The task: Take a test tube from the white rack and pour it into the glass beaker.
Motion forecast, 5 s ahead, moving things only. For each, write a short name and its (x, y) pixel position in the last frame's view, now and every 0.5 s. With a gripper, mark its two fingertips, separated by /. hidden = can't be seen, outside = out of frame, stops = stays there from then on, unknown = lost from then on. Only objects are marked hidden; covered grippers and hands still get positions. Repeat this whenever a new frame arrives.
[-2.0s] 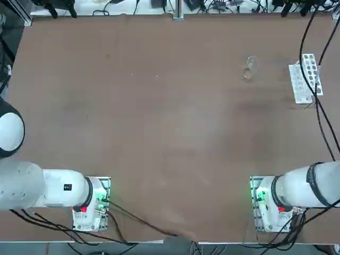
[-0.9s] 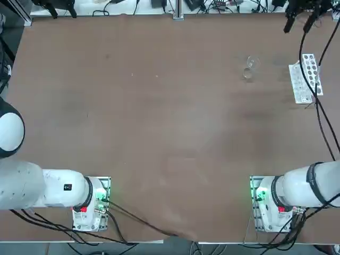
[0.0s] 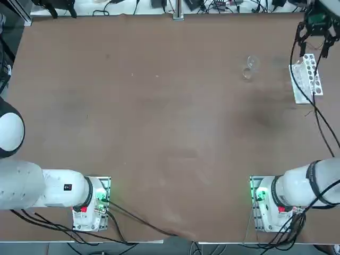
right gripper: (302, 56)/(324, 57) (299, 66)/(317, 70) (297, 70)/(312, 79) (297, 73)/(306, 86) (297, 75)/(303, 90) (299, 77)/(303, 91) (300, 79)/(303, 94) (301, 80)/(303, 95) (301, 81)/(304, 94) (302, 83)/(303, 92) (302, 86)/(303, 89)

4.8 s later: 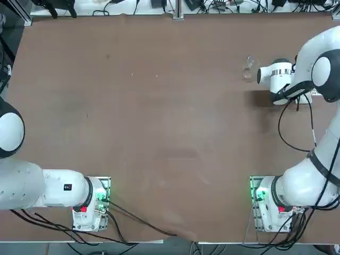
clear glass test tube: hidden hidden hidden hidden hidden hidden hidden (253, 62) (246, 63) (242, 62) (241, 58)
right gripper: (302, 86)/(303, 89) (302, 86)/(303, 89) (303, 83)/(304, 86) (307, 76)/(307, 79) (305, 67)/(306, 70) (297, 58)/(299, 61) (279, 53)/(281, 56) (266, 57)/(268, 59) (256, 60)/(257, 62) (250, 60)/(252, 62) (249, 58)/(250, 61)

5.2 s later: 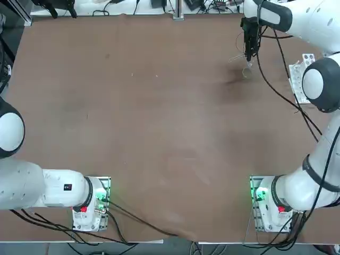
clear glass test tube: (241, 57) (242, 56) (241, 56) (241, 57) (243, 57) (244, 57) (245, 58) (246, 58) (253, 57) (275, 59) (296, 63)
right gripper: (248, 57)/(249, 61) (247, 57)/(248, 61) (247, 58)/(248, 62) (247, 58)/(248, 62) (248, 58)/(249, 62) (249, 58)/(251, 63) (250, 59)/(252, 63) (251, 59)/(252, 64) (257, 58)/(258, 63) (279, 58)/(280, 62) (301, 57)/(303, 60)

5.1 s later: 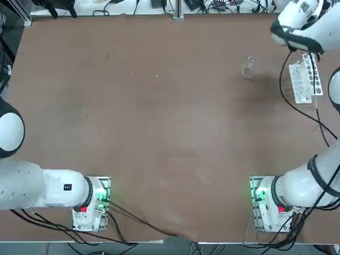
clear glass test tube: (301, 64) (304, 77) (305, 81) hidden hidden hidden hidden hidden hidden hidden hidden
right gripper: (307, 56)/(309, 59) (310, 67)/(311, 70) (310, 70)/(311, 74) (309, 72)/(310, 75) (308, 73)/(309, 76) (307, 75)/(308, 78) (306, 77)/(307, 80) (304, 80)/(305, 83) (302, 82)/(303, 85) (302, 82)/(303, 86) (300, 78)/(303, 91)

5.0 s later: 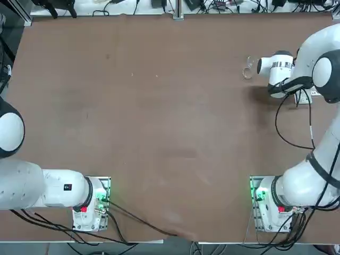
right gripper: (300, 78)/(303, 91) (300, 76)/(303, 91) (299, 71)/(303, 86) (297, 63)/(302, 78) (295, 56)/(299, 71) (294, 57)/(297, 72) (296, 59)/(298, 74) (296, 60)/(299, 75) (297, 60)/(299, 75) (298, 61)/(299, 74) (298, 65)/(299, 70)

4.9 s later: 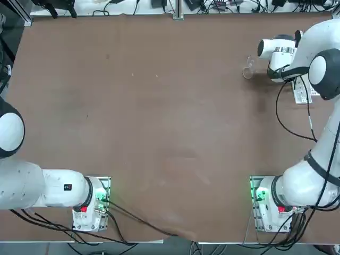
clear glass test tube: hidden hidden hidden hidden hidden hidden hidden hidden (255, 57) (249, 59) (243, 60)
right gripper: (298, 64)/(299, 71) (297, 66)/(299, 69) (297, 65)/(298, 68) (296, 63)/(297, 66) (298, 58)/(299, 61) (299, 52)/(300, 55) (290, 47)/(292, 50) (280, 47)/(282, 50) (275, 46)/(277, 50) (263, 49)/(265, 52) (252, 53)/(253, 55)

